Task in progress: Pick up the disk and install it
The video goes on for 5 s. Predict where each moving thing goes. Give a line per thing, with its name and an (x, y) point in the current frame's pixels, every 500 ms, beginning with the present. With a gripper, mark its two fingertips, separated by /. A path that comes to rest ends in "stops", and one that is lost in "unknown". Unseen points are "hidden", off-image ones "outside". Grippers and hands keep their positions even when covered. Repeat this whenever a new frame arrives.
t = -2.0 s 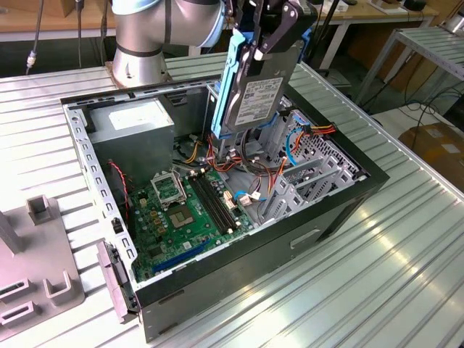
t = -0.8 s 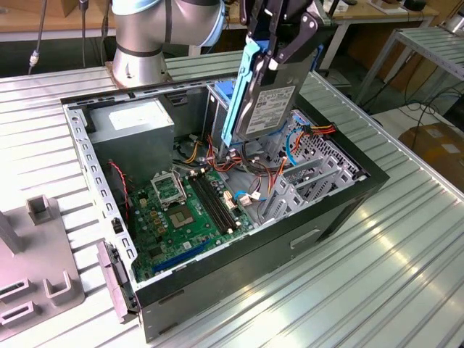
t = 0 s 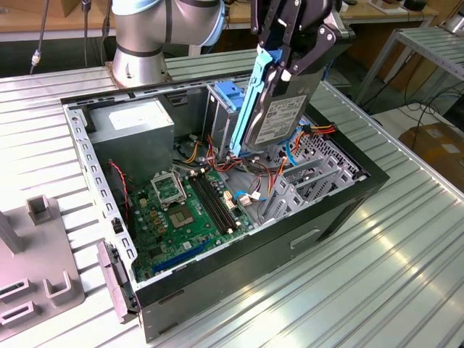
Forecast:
hard disk in blue caddy: (279, 104) (284, 106) (288, 109) (293, 111) (299, 113) (306, 115) (314, 116) (321, 118) (328, 120) (335, 121) (339, 123)
gripper: (263, 79)/(276, 93) (265, 80)/(278, 94) (268, 82)/(281, 96) (278, 87)/(291, 101) (283, 89)/(297, 103) (290, 90)/(304, 104) (299, 91)/(313, 106) (308, 92)/(322, 106) (316, 95)/(330, 109) (323, 97)/(338, 111) (328, 97)/(343, 111)

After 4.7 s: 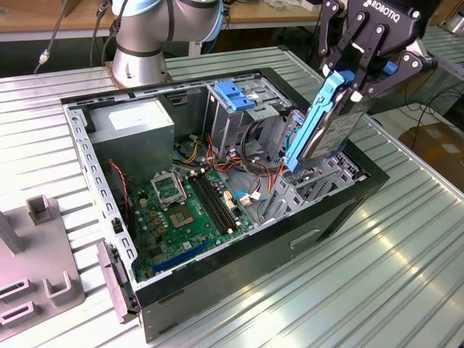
hard disk in blue caddy: (338, 122) (340, 123) (341, 124) (339, 128) (337, 131) (336, 134) (335, 135) (335, 137) (335, 138) stops
gripper: (325, 97)/(340, 111) (329, 98)/(343, 112) (329, 98)/(344, 112) (328, 101)/(342, 114) (326, 106)/(340, 120) (326, 108)/(339, 122) (325, 110)/(338, 123) (324, 111)/(338, 125) (325, 113)/(338, 126) stops

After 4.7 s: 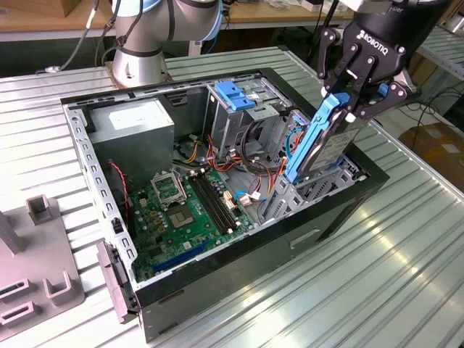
hard disk in blue caddy: (334, 141) (334, 142) (333, 143) (332, 144) (332, 145) (331, 146) (330, 147) (329, 149) (328, 150) stops
gripper: (324, 115)/(337, 128) (324, 116)/(337, 129) (324, 117)/(337, 130) (324, 117)/(336, 130) (323, 118)/(336, 132) (322, 120)/(335, 133) (321, 122)/(334, 135) (320, 123)/(333, 137) (319, 125)/(332, 138) (318, 126)/(331, 140) (317, 128)/(330, 141)

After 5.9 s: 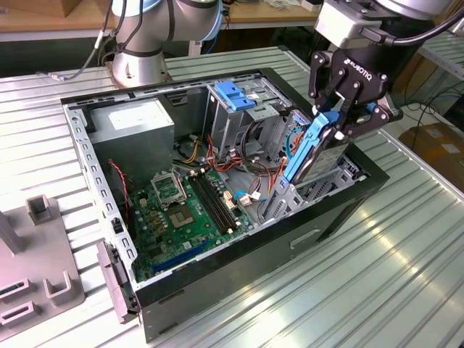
hard disk in blue caddy: (324, 156) (323, 157) (322, 158) (322, 160) (321, 161) (320, 162) (319, 164) (318, 165) (318, 166) stops
gripper: (316, 131)/(328, 144) (315, 132)/(327, 145) (315, 134)/(326, 147) (314, 135)/(326, 148) (313, 136)/(325, 149) (312, 138)/(324, 151) (312, 139)/(323, 152) (311, 140)/(322, 153) (310, 141)/(322, 154) stops

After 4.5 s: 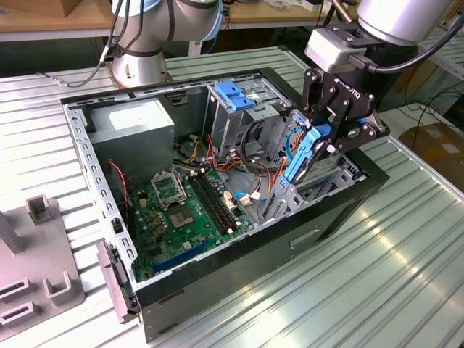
hard disk in blue caddy: (317, 167) (316, 169) (315, 171) (314, 173) (312, 174) (311, 176) (310, 178) (309, 179) (308, 181) stops
gripper: (310, 143)/(321, 156) (309, 144)/(320, 157) (308, 146)/(319, 159) (307, 148)/(318, 161) (306, 150)/(316, 163) (305, 152)/(315, 164) (304, 153)/(314, 166) (303, 155)/(314, 167) (302, 156)/(313, 169) (302, 158)/(312, 170) (301, 160)/(311, 172)

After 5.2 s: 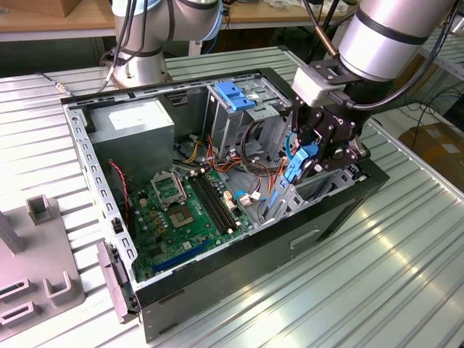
hard disk in blue caddy: (306, 184) (304, 188) (302, 191) (300, 195) stops
gripper: (300, 160)/(310, 173) (300, 161)/(310, 174) (300, 161)/(310, 174) (299, 161)/(310, 174) (298, 160)/(311, 175) (301, 163)/(308, 173) (304, 168)/(305, 168) (304, 168)/(304, 168) (304, 168)/(304, 168) (306, 167)/(307, 167) (312, 165)/(312, 166)

